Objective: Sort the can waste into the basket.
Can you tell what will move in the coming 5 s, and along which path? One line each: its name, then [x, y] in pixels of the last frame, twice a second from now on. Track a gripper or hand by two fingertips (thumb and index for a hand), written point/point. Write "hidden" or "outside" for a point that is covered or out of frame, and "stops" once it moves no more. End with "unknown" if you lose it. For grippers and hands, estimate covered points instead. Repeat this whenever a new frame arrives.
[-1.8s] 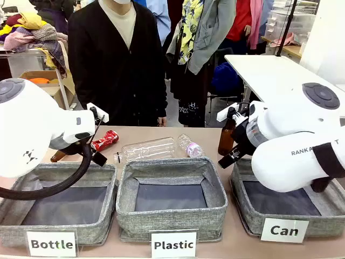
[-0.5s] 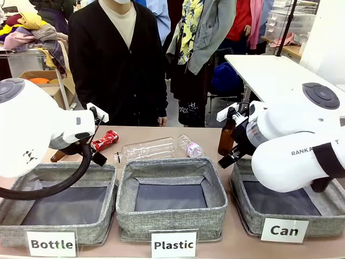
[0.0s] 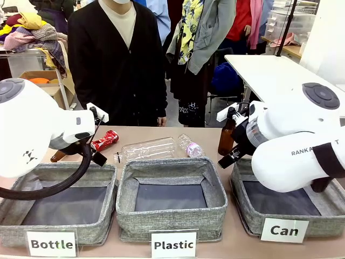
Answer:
brown glass bottle: [227, 134] [227, 134] [227, 134] [227, 134] [227, 134] [227, 134] [227, 134] [227, 134] [227, 134] [209, 121] [159, 105]
hand on the right: [160, 126]/[163, 128] [160, 126]/[163, 128] [160, 126]/[163, 128] [160, 126]/[163, 128] [160, 126]/[163, 128] [161, 126]/[164, 128] [169, 126]/[172, 128] [202, 121]/[213, 119] [225, 126]/[236, 127] [207, 113]/[212, 117] [164, 93]/[162, 100]
robot's left gripper: [103, 164]/[84, 151] [109, 162]/[91, 150] [96, 147]/[95, 141] [0, 143]/[17, 148] [1, 139]/[14, 152] outside/[11, 151] stops
robot's right gripper: [238, 151]/[220, 164] [232, 149]/[214, 160] [231, 112]/[218, 110] [266, 117]/[270, 109] [294, 176]/[303, 165] [287, 167]/[296, 156] [290, 164]/[294, 152] [329, 160]/[313, 154] [331, 158]/[314, 155] [321, 111]/[311, 117] [330, 147]/[332, 159]

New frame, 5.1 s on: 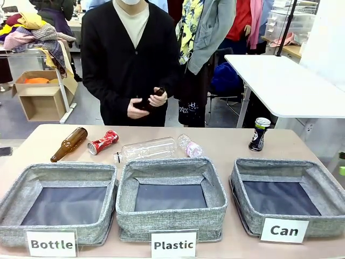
brown glass bottle: [148, 102] [133, 102] [113, 123] [85, 177] [83, 200] [90, 200] [85, 200] [75, 200] [73, 200] [75, 200] [77, 200]
black and green can: [259, 134] [259, 134] [259, 134] [259, 134] [259, 134] [259, 134] [259, 134] [259, 134] [260, 133] [262, 131] [267, 127]
hand on the left: [141, 100]/[149, 113] [130, 95]/[134, 112] [115, 112]/[111, 129] [95, 161]/[78, 173] [75, 179]/[66, 190] [116, 119]/[117, 126] [132, 96]/[137, 101] [131, 99]/[135, 105] [132, 101]/[135, 108] [134, 102]/[137, 109] [137, 103]/[140, 110]
hand on the right: [155, 89]/[151, 97] [149, 93]/[146, 102] [146, 97]/[143, 106] [146, 98]/[143, 107] [144, 100]/[141, 109] [139, 105]/[135, 113] [137, 107]/[133, 114] [135, 107]/[132, 114] [145, 116]/[145, 122] [162, 129]/[168, 133] [176, 141]/[187, 143]
robot's left gripper: outside/[10, 150] outside/[10, 150] outside/[10, 150] outside/[10, 151] outside outside outside outside/[6, 194] outside/[0, 191] stops
robot's right gripper: [337, 154]/[339, 167] [342, 158]/[344, 170] [341, 158]/[342, 170] [334, 124]/[328, 139] [290, 118]/[280, 132] [290, 118]/[280, 131] [281, 127]/[272, 138] [268, 129]/[259, 137] [261, 127]/[253, 133] [257, 125]/[251, 129] [257, 121]/[254, 123]

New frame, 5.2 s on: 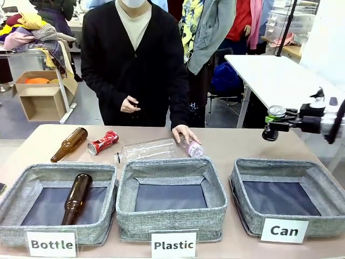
black and green can: [273, 123] [297, 137] [296, 155] [286, 170] [275, 184] [270, 190] stops
small plastic bottle with pink label: [192, 148] [192, 141] [181, 149] [165, 169] [149, 188] [144, 195] [146, 195] [148, 194] [151, 194] stops
hand on the left: [138, 103]/[141, 109] [135, 104]/[138, 110] [131, 105]/[134, 111] [129, 105]/[133, 111] [126, 105]/[131, 111] [125, 105]/[130, 111] [124, 105]/[129, 112] [127, 105]/[132, 111] [136, 103]/[140, 109] [135, 102]/[140, 109] [130, 103]/[135, 111]
hand on the right: [179, 142]/[189, 144] [180, 128]/[195, 131] [174, 125]/[187, 127] [165, 125]/[174, 128] [156, 126]/[160, 129] [152, 126]/[154, 129] [152, 126]/[154, 129] [156, 126]/[159, 129] [169, 126]/[174, 128] [169, 122]/[172, 127] [147, 153]/[156, 156]
robot's right gripper: [263, 116]/[260, 119] [285, 134]/[284, 141] [286, 149]/[287, 157] [285, 145]/[289, 166] [285, 149]/[289, 169] [284, 148]/[289, 170] [278, 135]/[276, 142] [272, 149]/[274, 136] stops

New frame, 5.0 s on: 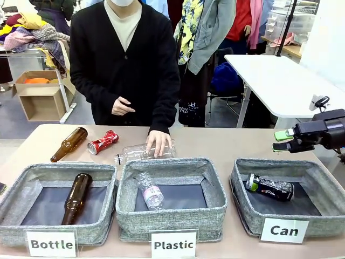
large clear plastic bottle: [147, 153] [145, 138] [155, 150] [167, 171] [172, 179] stops
hand on the left: [130, 103]/[135, 111] [132, 104]/[136, 112] [127, 105]/[132, 113] [122, 106]/[126, 114] [123, 107]/[128, 115] [124, 107]/[129, 114] [123, 106]/[129, 113] [125, 104]/[131, 111] [106, 113]/[106, 120] [80, 129]/[70, 135] [83, 135]/[69, 137]
hand on the right: [147, 153]/[156, 156] [146, 132]/[154, 137] [149, 130]/[156, 135] [152, 134]/[158, 138] [162, 129]/[167, 132] [160, 126]/[163, 128] outside outside outside outside outside
robot's left gripper: outside/[1, 191] outside/[9, 177] [55, 137]/[48, 146] outside outside [55, 131]/[45, 136] [80, 129]/[65, 131] [80, 122]/[63, 124] [95, 125]/[77, 121] [51, 109]/[37, 110] outside

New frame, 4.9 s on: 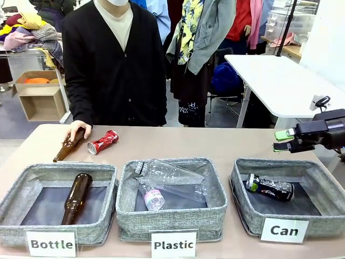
brown glass bottle: [77, 200] [77, 200] [77, 200] [77, 200] [80, 200] [84, 200] stops
brown glass bottle: [71, 144] [53, 127] [49, 175] [53, 200] [60, 200] [65, 200] stops
hand on the left: [86, 138]/[72, 141] [71, 126]/[57, 120] [64, 162]/[54, 169] [81, 158]/[76, 168] [120, 110]/[118, 115] [129, 118]/[133, 124] [130, 118]/[134, 124] outside outside outside outside
robot's left gripper: outside outside outside outside outside outside [75, 109]/[53, 110] [108, 128]/[89, 123] [113, 146]/[99, 137] [115, 148]/[100, 139] [109, 146]/[105, 144]

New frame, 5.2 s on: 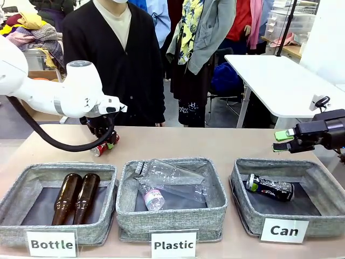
crushed red can: [105, 144] [93, 132] [82, 121] [87, 123] [98, 128] [108, 134] [192, 133] [281, 138] [299, 161] [293, 180] [287, 206]
robot's left gripper: [109, 147]/[104, 144] [109, 146]/[102, 142] [89, 124]/[82, 119] [67, 154]/[66, 144] [62, 163]/[64, 151] [87, 152]/[88, 140] [194, 131]/[194, 116] [283, 148]/[282, 134] [302, 174]/[301, 162] [303, 177]/[300, 155] [303, 176]/[300, 151]
robot's right gripper: [273, 149]/[275, 136] [273, 149]/[275, 136] [273, 148]/[275, 136] [273, 148]/[275, 136] [273, 149]/[275, 136] [281, 154]/[280, 141] [340, 168]/[331, 152] outside outside stops

